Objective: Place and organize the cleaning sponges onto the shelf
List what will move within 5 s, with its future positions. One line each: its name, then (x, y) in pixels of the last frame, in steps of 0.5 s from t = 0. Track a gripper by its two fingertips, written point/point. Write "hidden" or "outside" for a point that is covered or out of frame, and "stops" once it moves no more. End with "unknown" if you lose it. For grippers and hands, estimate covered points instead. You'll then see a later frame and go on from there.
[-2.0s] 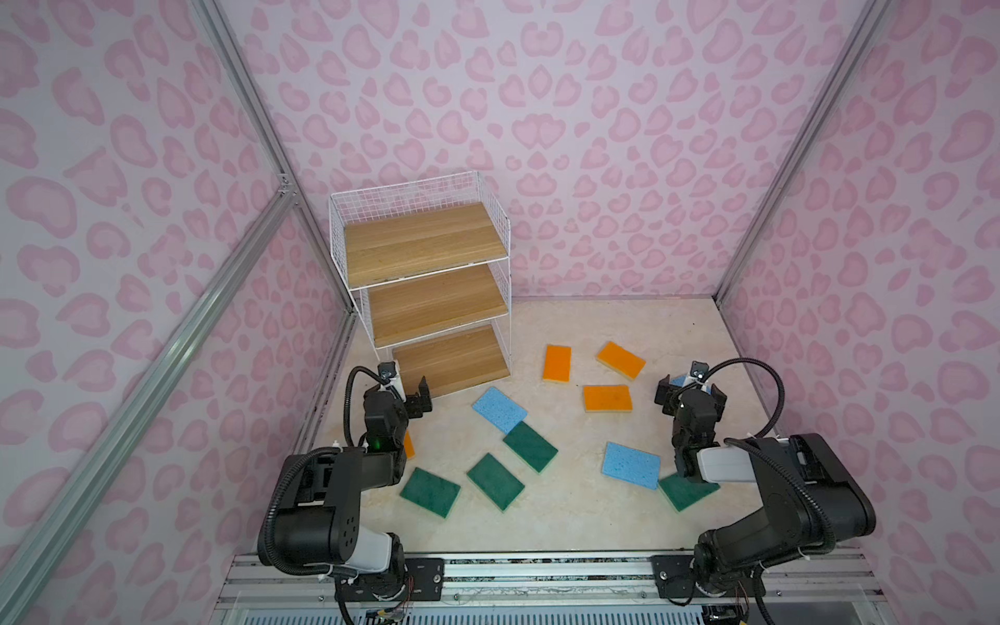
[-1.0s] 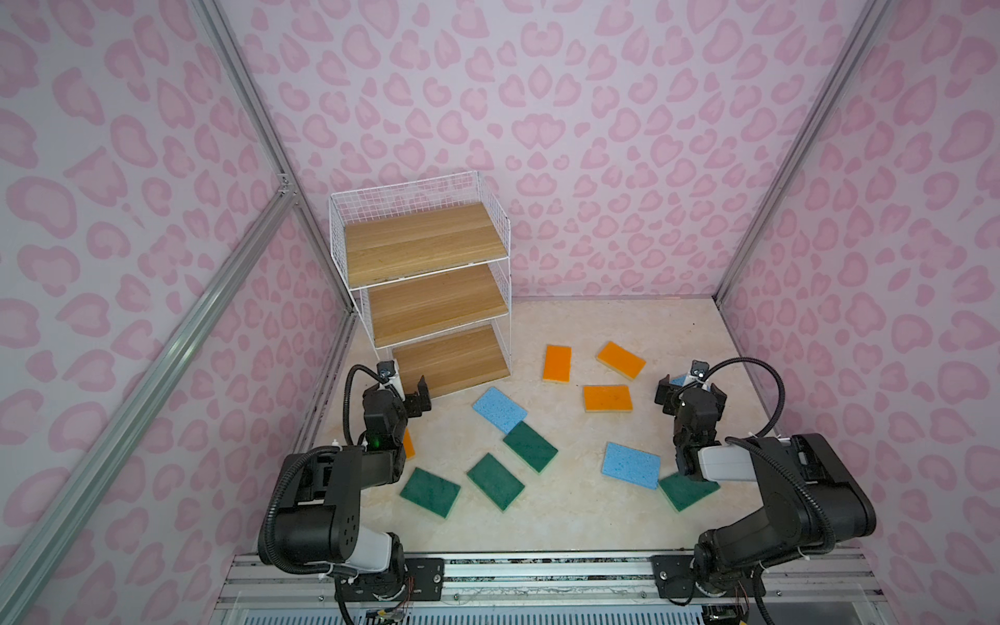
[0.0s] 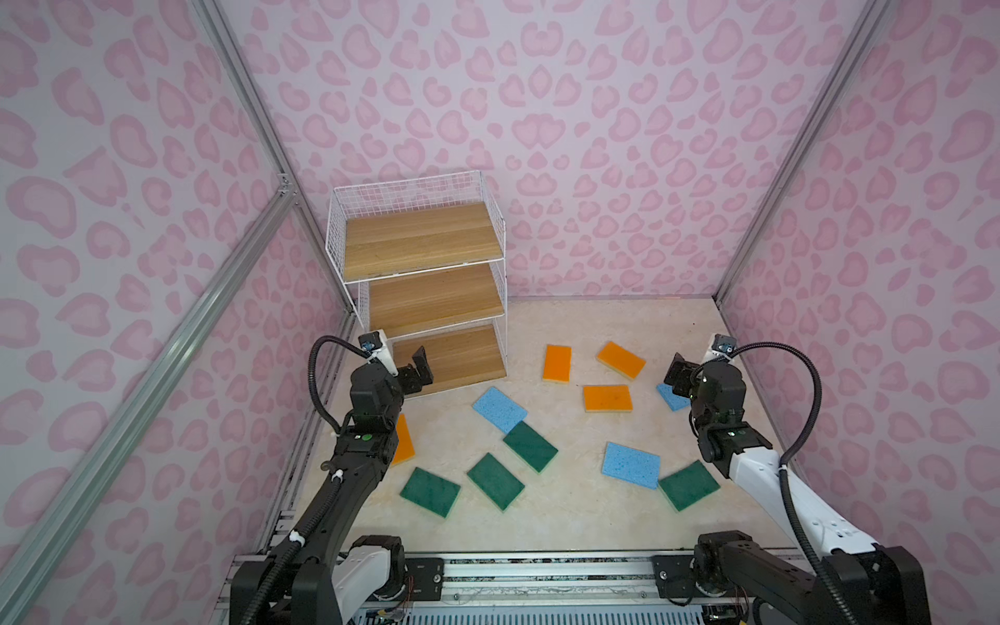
blue sponge: (500, 409) (500, 409) (500, 409) (500, 409) (500, 409) (501, 394) (501, 379) (505, 362) (505, 359) (502, 357) (498, 353)
robot's left gripper: (382, 357)/(423, 349) (446, 395)/(473, 391) (468, 451)/(490, 444) (474, 428)/(491, 417) (481, 420)/(492, 412) (487, 413)/(488, 412) (486, 387)/(486, 386) (488, 361)/(489, 361) (488, 359)/(489, 359) stops
robot's right gripper: (677, 356)/(716, 366) (632, 372)/(660, 373) (601, 396)/(621, 397) (591, 386)/(611, 389) (589, 382)/(609, 385) (586, 383)/(605, 387) (572, 386)/(587, 387) (535, 381)/(545, 381) (530, 368)/(531, 368) stops

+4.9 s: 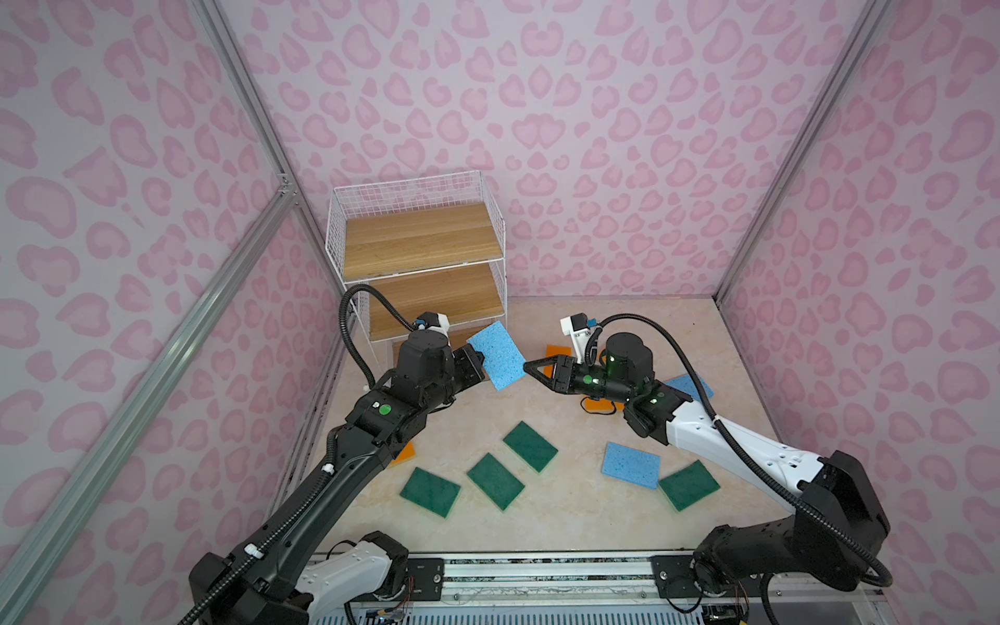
blue sponge: (497, 355) (500, 345) (506, 323) (490, 275) (465, 238) (457, 228) (458, 233) stops
robot's left gripper: (482, 355)/(483, 355) (473, 361)/(488, 353) (439, 392)/(474, 375) (431, 414)/(467, 400) (431, 419)/(468, 407) (431, 422)/(468, 410) (432, 422)/(468, 411) (432, 407)/(470, 396) (474, 413)/(504, 410) (546, 434)/(573, 438) (590, 443)/(611, 448)
robot's right gripper: (524, 367)/(529, 367) (524, 360)/(524, 360) (531, 333)/(532, 333) (516, 269)/(516, 269) (484, 238)/(485, 238) (484, 239)/(484, 239) (476, 243)/(488, 243) (475, 245)/(497, 244) (528, 283)/(549, 281) (628, 364)/(647, 372) (641, 390)/(658, 402)

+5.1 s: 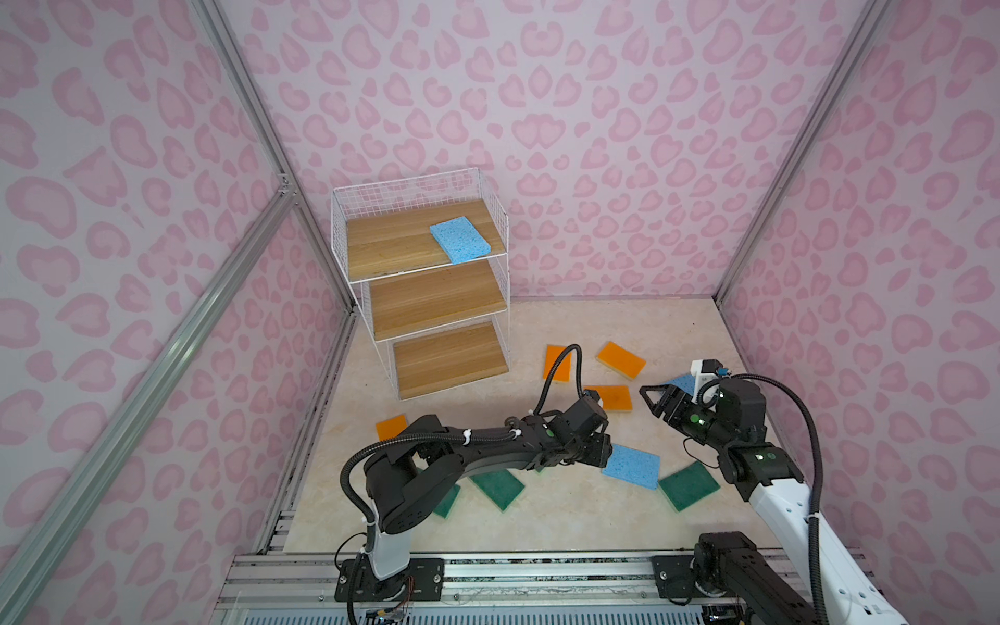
blue sponge: (630, 464) (623, 458) (617, 451) (606, 449) (601, 450) (602, 450) (595, 440) (569, 409) (544, 393) (530, 383) (530, 379)
robot's left gripper: (591, 445)/(612, 450) (604, 458)/(620, 462) (604, 456)/(605, 456) (567, 409)/(568, 409) (575, 424)/(594, 429) (575, 440)/(591, 445) (583, 443)/(584, 443) (552, 406)/(553, 407) (516, 389)/(517, 389) (506, 384)/(506, 384) (506, 376)/(507, 376)
robot's right gripper: (642, 389)/(659, 401) (642, 390)/(659, 402) (637, 391)/(654, 402) (628, 389)/(646, 399) (624, 391)/(642, 400) (630, 395)/(647, 406) (628, 396)/(645, 407) (614, 397)/(626, 402) (578, 395)/(585, 396) (562, 371)/(569, 372) (558, 372)/(560, 372)

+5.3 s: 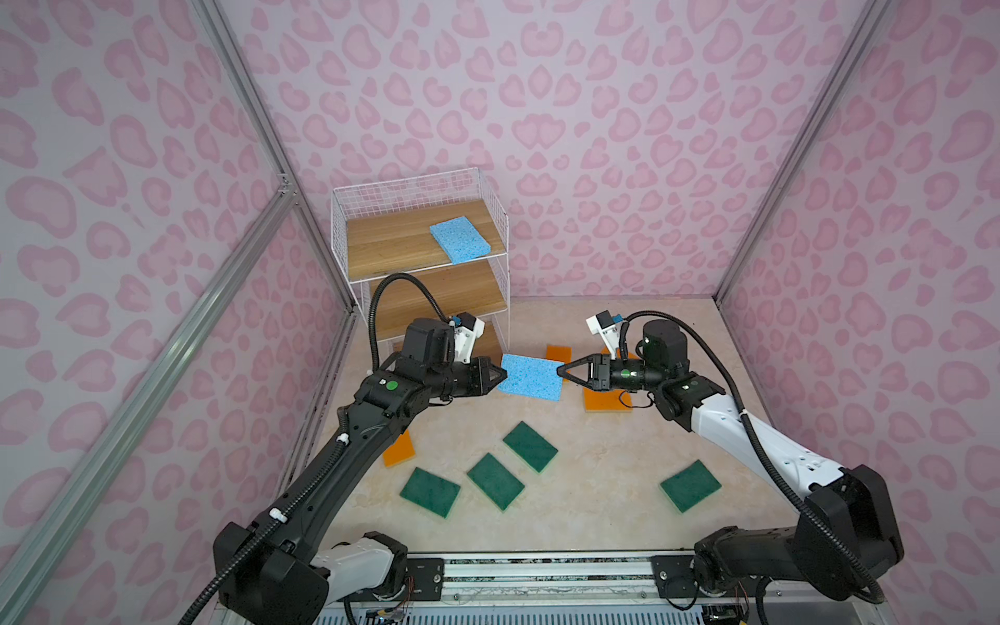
blue sponge: (531, 377) (531, 336) (518, 291) (453, 252) (408, 245) (414, 250) (425, 247) (436, 241) stops
robot's left gripper: (506, 375)/(507, 374) (465, 373)/(499, 371) (437, 414)/(472, 406) (437, 428)/(471, 419) (438, 430)/(472, 422) (440, 433)/(473, 425) (438, 435)/(472, 428) (438, 435)/(472, 428) (438, 435)/(471, 428) (434, 431)/(468, 425) (428, 409)/(465, 403)
robot's right gripper: (557, 371)/(558, 371) (565, 360)/(565, 360) (550, 294)/(551, 294) (476, 260)/(477, 261) (432, 254)/(432, 254) (436, 260)/(437, 261) (450, 256)/(450, 257) (459, 251)/(459, 252) (456, 235)/(461, 251) (446, 224)/(456, 257) (457, 252)/(470, 276)

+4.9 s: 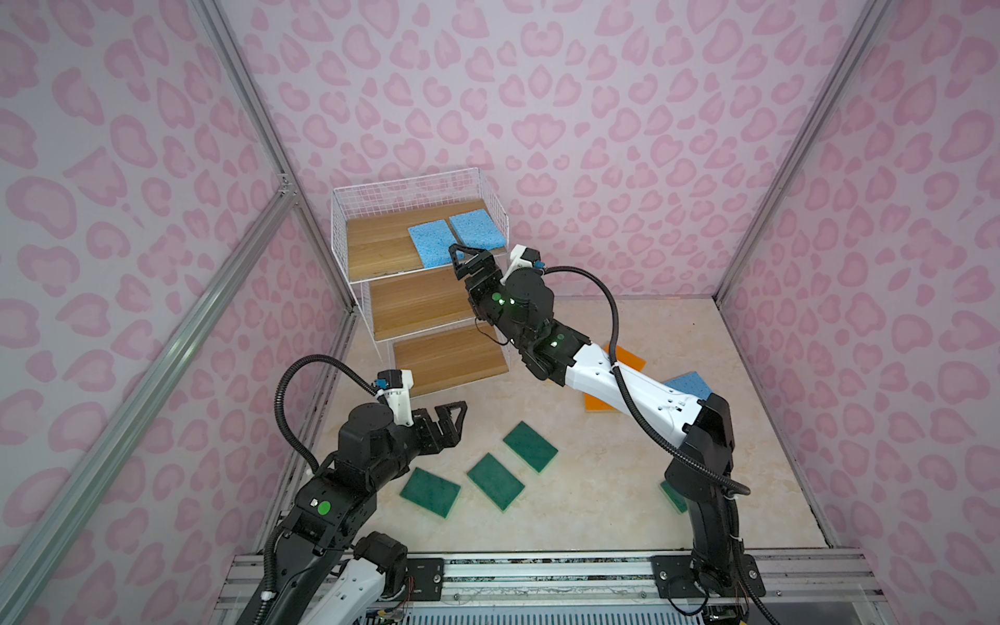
blue sponge: (684, 389) (684, 389) (684, 389) (684, 389) (684, 389) (684, 389) (684, 389) (684, 389) (683, 390) (685, 387) (661, 359)
robot's left gripper: (428, 411)/(465, 404) (428, 427)/(464, 421) (428, 441)/(463, 432) (429, 441)/(463, 432) (429, 441)/(464, 432) (442, 437)/(476, 431) (480, 425)/(517, 423) (507, 415)/(541, 412) stops
robot's right gripper: (452, 247)/(466, 277) (463, 274)/(466, 275) (430, 276)/(433, 276) (440, 265)/(441, 265) (430, 266)/(435, 267) (458, 310)/(478, 309) (613, 340)/(631, 351) (670, 396)/(683, 419) (675, 396)/(683, 415) (675, 401)/(676, 402) (666, 387)/(666, 387)

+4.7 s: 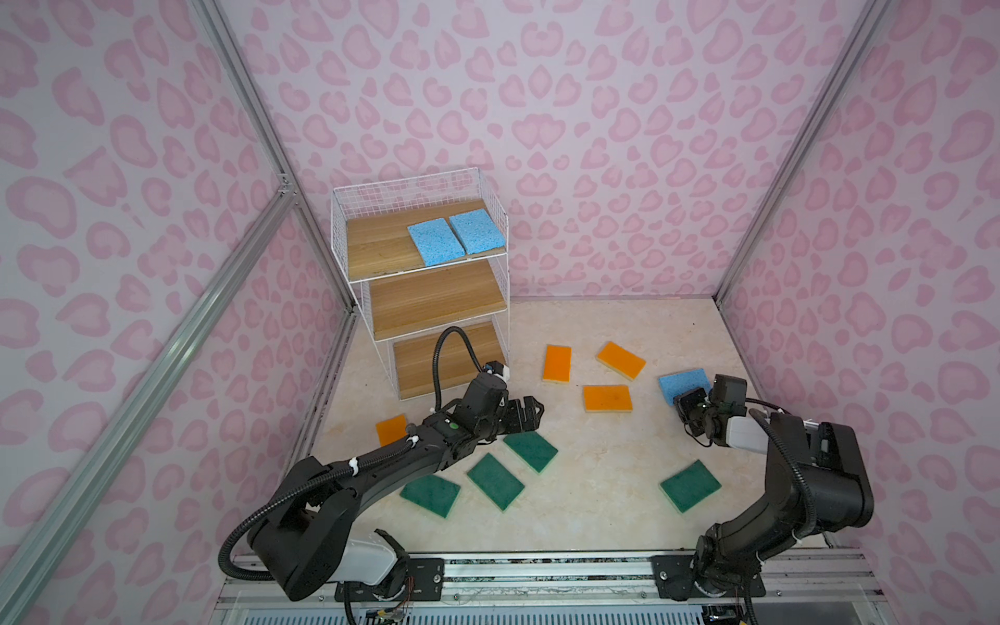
blue sponge: (686, 386) (644, 341) (565, 301) (512, 292) (486, 299) (473, 308) (469, 309) (431, 301) (381, 266) (383, 247) (397, 242)
robot's left gripper: (510, 413)/(543, 409) (501, 396)/(533, 395) (494, 379)/(510, 371) (482, 353)/(490, 346) (472, 343)/(483, 333) (467, 338)/(474, 330) (467, 329)/(467, 329) (436, 325)/(437, 324) (388, 286)/(389, 285) (390, 261)/(390, 260) (402, 253)/(402, 251)
robot's right gripper: (676, 402)/(676, 403) (643, 361)/(644, 362) (565, 322)/(566, 323) (515, 313)/(516, 313) (499, 322)/(500, 322) (486, 332)/(487, 332) (481, 335)/(482, 335) (491, 332)/(504, 332) (526, 328)/(539, 330) (552, 315)/(562, 321) (562, 313)/(571, 321)

